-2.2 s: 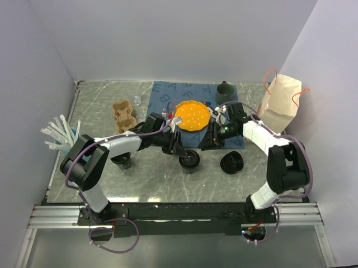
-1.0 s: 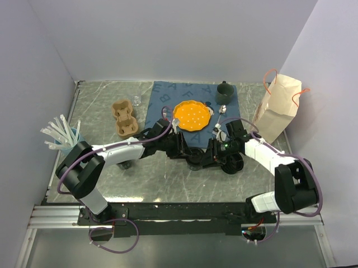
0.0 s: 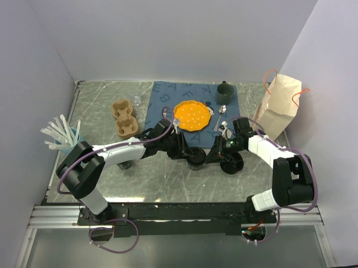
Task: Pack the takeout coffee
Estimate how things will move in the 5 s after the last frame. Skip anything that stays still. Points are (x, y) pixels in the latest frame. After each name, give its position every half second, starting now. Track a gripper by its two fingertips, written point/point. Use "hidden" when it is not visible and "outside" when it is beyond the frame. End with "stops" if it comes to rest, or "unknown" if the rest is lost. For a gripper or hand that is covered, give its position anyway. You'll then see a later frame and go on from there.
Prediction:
robot's left gripper: (186, 159)/(192, 157) (186, 160)/(192, 157) (182, 158)/(193, 155) (177, 151)/(193, 147) (149, 148)/(166, 144) (140, 149)/(157, 149) (137, 149)/(154, 151) stops
robot's right gripper: (205, 161)/(206, 162) (205, 161)/(206, 162) (206, 148)/(212, 151) (207, 147)/(217, 149) (192, 148)/(209, 145) (185, 158)/(202, 151) (187, 157)/(204, 150) stops

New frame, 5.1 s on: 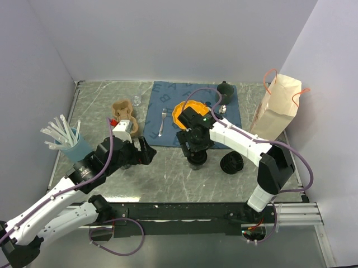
black lidded coffee cup: (196, 159) (200, 158) (210, 154) (238, 145) (254, 150) (257, 162) stops
robot's right gripper: (188, 156)/(204, 150) (190, 157)/(204, 152) (201, 154)/(216, 150) (235, 138)/(252, 141) (250, 145)/(266, 151) (252, 157)/(266, 166) (252, 155)/(268, 166) (255, 143)/(271, 154) (260, 97)/(281, 104) (262, 100)/(276, 102) (267, 104)/(267, 104)

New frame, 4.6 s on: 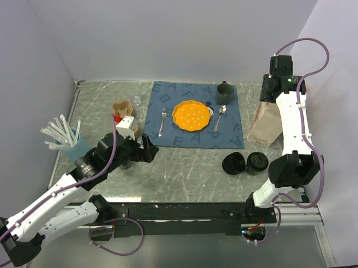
paper bag with orange handles: (275, 110) (276, 109) (263, 82) (221, 107) (170, 151) (178, 152) (179, 151) stops
robot's left gripper: (140, 144)/(158, 148) (139, 144)/(157, 148) (128, 124)/(148, 125) (115, 124)/(137, 119) (94, 121)/(114, 112) (98, 126)/(119, 118) (108, 128)/(129, 121) (113, 123)/(131, 113) (114, 122)/(128, 115) (115, 114)/(126, 110) (118, 117)/(127, 115)
robot's right gripper: (265, 101)/(273, 102) (268, 103)/(268, 103) (260, 84)/(260, 84) (215, 107)/(215, 107) (195, 150)/(195, 150) (197, 157)/(197, 157) (196, 162)/(198, 147) (200, 158)/(209, 135) (216, 151)/(231, 135) (203, 150)/(219, 135) (200, 146)/(216, 131)

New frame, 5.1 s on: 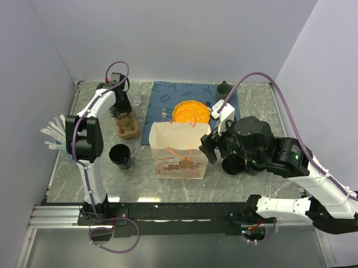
brown cardboard cup carrier: (125, 117) (125, 117) (124, 116) (124, 113) (133, 109) (146, 108) (159, 107) (165, 113) (167, 116) (173, 120) (176, 128)
robot's left gripper: (118, 117)/(127, 115) (120, 117)/(127, 115) (120, 115)/(126, 114) (120, 111)/(125, 109) (125, 89)/(131, 88) (152, 91)/(158, 94) (158, 102)/(162, 108) (164, 110)/(166, 117) (166, 111)/(168, 119) (172, 116)/(174, 123) (176, 124)/(177, 131)
robot's right gripper: (200, 146)/(216, 131) (200, 146)/(217, 130) (200, 145)/(217, 130) (199, 145)/(215, 129) (200, 142)/(217, 126) (205, 143)/(222, 130) (208, 123)/(225, 117) (199, 123)/(209, 117) (193, 128)/(201, 121) (195, 122)/(197, 119) (195, 120)/(198, 117)

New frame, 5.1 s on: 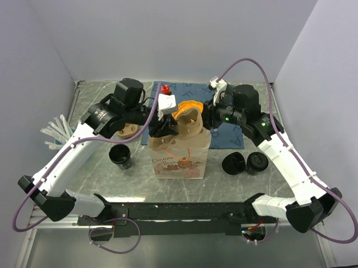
brown cardboard cup carrier: (176, 130) (178, 135) (180, 136) (181, 137) (182, 137) (183, 139) (184, 141) (183, 144) (182, 147) hidden hidden
robot's left gripper: (177, 125)/(178, 132) (178, 130)/(179, 137) (181, 131)/(182, 138) (183, 131)/(184, 138) (184, 129)/(185, 136) (186, 128)/(187, 135) (186, 137)/(188, 144) (184, 140)/(185, 146) (182, 144)/(183, 151) (181, 134)/(185, 152) (175, 115)/(184, 136)
robot's right gripper: (195, 120)/(199, 116) (203, 123)/(213, 119) (210, 126)/(220, 123) (215, 129)/(226, 127) (215, 131)/(226, 129) (215, 133)/(225, 131) (215, 134)/(225, 132) (215, 134)/(226, 131) (216, 134)/(227, 132) (217, 134)/(228, 132) (215, 131)/(226, 129)

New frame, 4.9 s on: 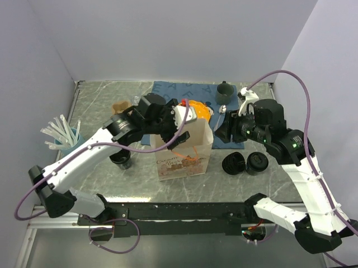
robot's left gripper: (178, 119)/(185, 140) (156, 104)/(175, 118) (145, 120)/(159, 119) (149, 131)/(155, 130) (148, 130)/(149, 130) (145, 128)/(157, 130) (131, 124)/(151, 124) (125, 126)/(146, 126) (122, 125)/(143, 125) (122, 127)/(143, 127) (120, 128)/(141, 127)
robot's right gripper: (215, 132)/(226, 130) (214, 132)/(225, 131) (217, 130)/(229, 130) (217, 131)/(229, 130) (223, 132)/(235, 132) (237, 133)/(257, 137) (258, 148)/(275, 160) (252, 151)/(268, 164) (252, 154)/(268, 166) stops

